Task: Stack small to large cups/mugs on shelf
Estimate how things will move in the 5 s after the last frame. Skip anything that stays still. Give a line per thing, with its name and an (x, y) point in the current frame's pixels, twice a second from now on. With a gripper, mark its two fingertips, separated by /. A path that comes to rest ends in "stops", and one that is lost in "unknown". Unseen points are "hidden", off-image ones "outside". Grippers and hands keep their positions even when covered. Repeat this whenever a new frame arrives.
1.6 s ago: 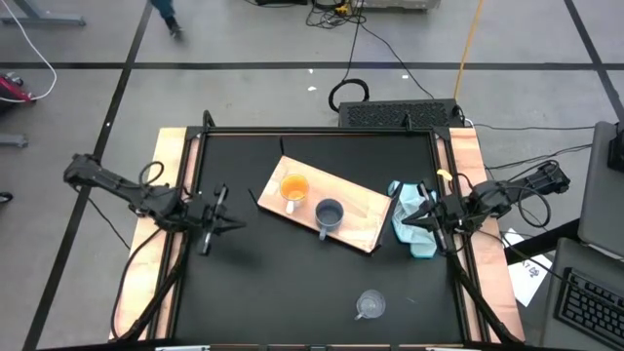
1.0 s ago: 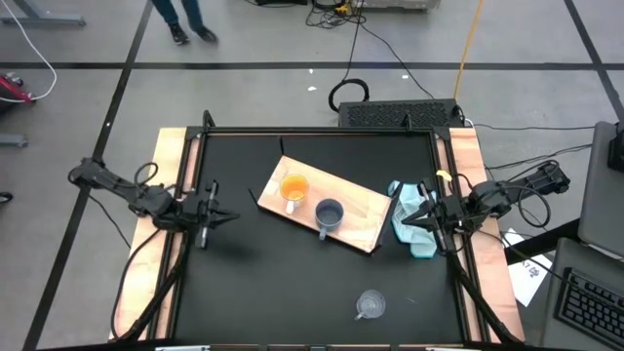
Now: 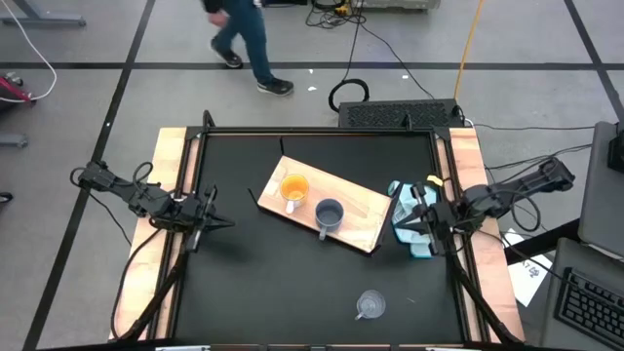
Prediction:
right gripper: (395, 224)/(395, 227) (386, 241)/(391, 248) (378, 258)/(387, 269) (373, 271)/(385, 285) (370, 282)/(386, 297) (368, 291)/(385, 308) (363, 296)/(380, 312) (361, 298)/(376, 313) stops

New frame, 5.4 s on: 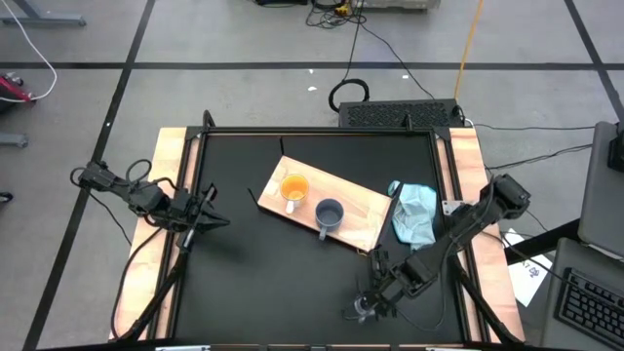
small clear glass cup: (367, 305) (354, 288) (348, 254) (350, 242) (352, 230) (359, 227) stops
right gripper: (361, 299)/(371, 312) (347, 282)/(357, 293) (341, 248)/(349, 260) (345, 235)/(351, 248) (348, 222)/(353, 236) (356, 219)/(361, 233) stops

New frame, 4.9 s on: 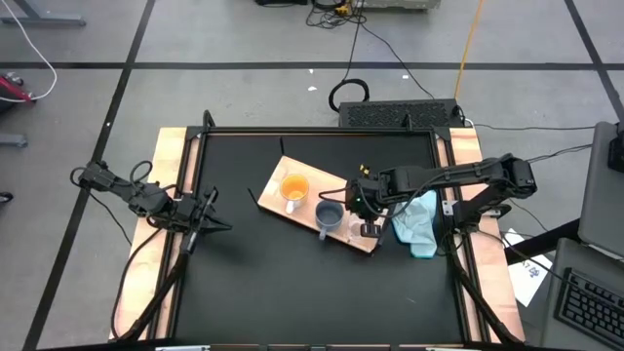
left gripper: (232, 228)/(232, 226) (232, 228)/(232, 226) (231, 228)/(231, 226) (225, 212)/(225, 210) (225, 204)/(225, 202) (228, 205)/(228, 203) (230, 205)/(230, 203) (232, 201)/(232, 199) stops
right gripper: (355, 218)/(359, 234) (355, 214)/(360, 236) (356, 213)/(362, 234) (374, 212)/(380, 223) (390, 214)/(392, 218) (395, 215)/(396, 217) (398, 213)/(398, 214) (397, 216)/(397, 218) (397, 218)/(397, 220) (403, 219)/(403, 221) (405, 218)/(405, 220)

